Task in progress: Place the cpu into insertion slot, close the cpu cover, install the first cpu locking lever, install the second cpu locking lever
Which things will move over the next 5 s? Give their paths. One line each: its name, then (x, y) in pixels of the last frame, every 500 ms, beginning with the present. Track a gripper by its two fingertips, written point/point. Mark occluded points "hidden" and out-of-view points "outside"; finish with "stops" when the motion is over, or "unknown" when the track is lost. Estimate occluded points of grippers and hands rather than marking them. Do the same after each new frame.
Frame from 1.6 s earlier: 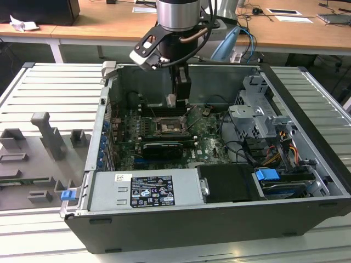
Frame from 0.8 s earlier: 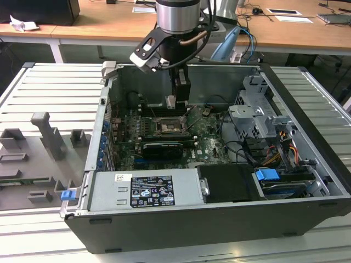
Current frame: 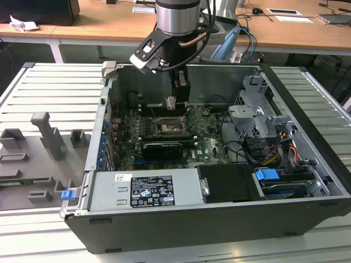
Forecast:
silver square CPU chip: (178, 103) (177, 105) (176, 107) (176, 109) (175, 110) stops
gripper: (180, 112)/(177, 100) (179, 113)/(176, 101) (178, 115)/(176, 103) (178, 118)/(175, 107) stops

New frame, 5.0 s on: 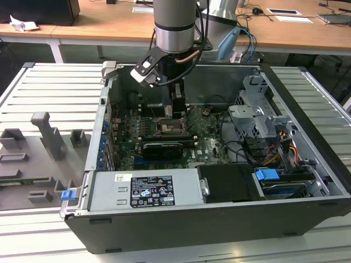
silver square CPU chip: (175, 112) (174, 112) (174, 112) (174, 112) (174, 114) (173, 116) (173, 118) (172, 119) stops
gripper: (177, 120)/(175, 108) (176, 118)/(174, 107) (176, 120)/(174, 109) (176, 121)/(174, 109) (175, 121)/(174, 110) (174, 124)/(173, 112) (174, 127)/(173, 116) stops

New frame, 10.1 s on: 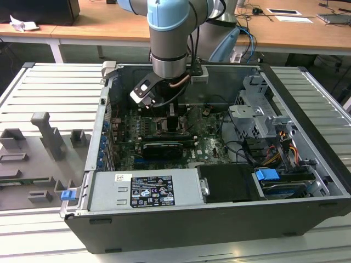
gripper: (172, 134)/(171, 121) (172, 133)/(171, 120) (172, 131)/(171, 118) (173, 130)/(171, 119) (172, 128)/(172, 122) (172, 125)/(172, 125) stops

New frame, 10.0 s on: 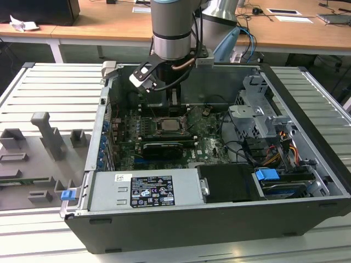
gripper: (174, 118)/(174, 118) (174, 118)/(174, 118) (174, 116)/(174, 116) (174, 114)/(174, 114) (174, 112)/(174, 112) (175, 112)/(175, 112) (179, 112)/(179, 112) (183, 112)/(183, 112) (184, 112)/(184, 112) (186, 112)/(186, 112) (188, 112)/(188, 112)

